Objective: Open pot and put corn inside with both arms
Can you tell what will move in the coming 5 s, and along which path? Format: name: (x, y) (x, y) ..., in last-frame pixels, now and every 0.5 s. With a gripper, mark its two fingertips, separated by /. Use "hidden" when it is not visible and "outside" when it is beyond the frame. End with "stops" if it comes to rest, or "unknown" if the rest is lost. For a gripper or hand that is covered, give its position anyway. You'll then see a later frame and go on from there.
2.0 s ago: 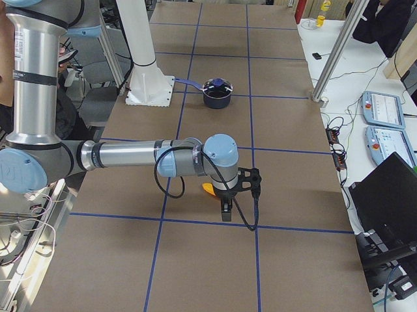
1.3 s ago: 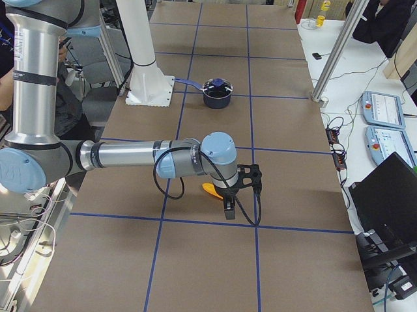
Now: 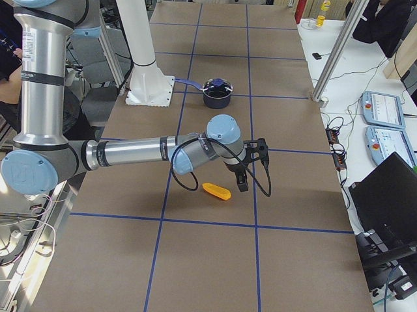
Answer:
glass pot lid with blue knob: (218, 86) (218, 86) (218, 86) (218, 86) (218, 86) (218, 86) (218, 86) (218, 86) (218, 86) (216, 77) (217, 63)
robot's left gripper: (240, 4)/(235, 6) (241, 25)/(236, 27) (236, 50)/(233, 54) (225, 61)/(223, 68) (225, 73)/(224, 81) (223, 78)/(222, 87) (219, 80)/(217, 90) (218, 81)/(217, 90) (219, 83)/(217, 90) (218, 77)/(216, 83) (219, 51)/(215, 56)

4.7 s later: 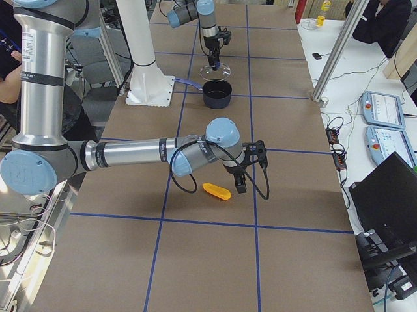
glass pot lid with blue knob: (215, 71) (219, 57) (222, 43) (226, 29) (226, 32) stops
robot's left gripper: (217, 67)/(214, 73) (221, 41)/(216, 45) (226, 27)/(220, 30) (227, 29)/(222, 31) (227, 31)/(222, 34) (228, 32)/(222, 35) (231, 29)/(223, 33) (237, 9)/(232, 14) outside outside outside

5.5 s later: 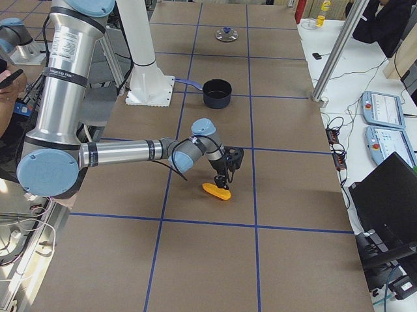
yellow corn cob: (216, 191) (217, 190) (217, 188) (219, 177) (222, 143) (225, 110) (223, 96) (218, 95) stops
robot's right gripper: (233, 173)/(227, 189) (228, 183)/(223, 200) (226, 186)/(221, 201) (227, 179)/(225, 187) (237, 142)/(235, 149) (236, 105)/(235, 112) (226, 85)/(225, 92) (225, 78)/(223, 92) (238, 87)/(236, 101) (255, 108)/(256, 120) (260, 137)/(264, 152)

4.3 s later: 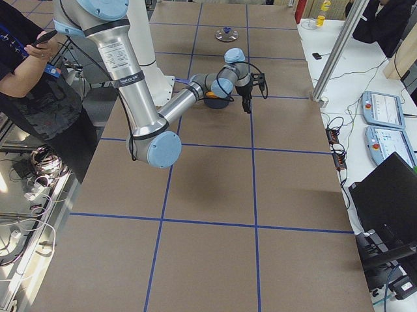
robot's right gripper: (249, 99)/(249, 112) (260, 124)/(263, 138) (253, 161)/(258, 180) (233, 191)/(234, 213) (225, 199)/(224, 222) (225, 199)/(224, 222) (226, 196)/(224, 219) stops

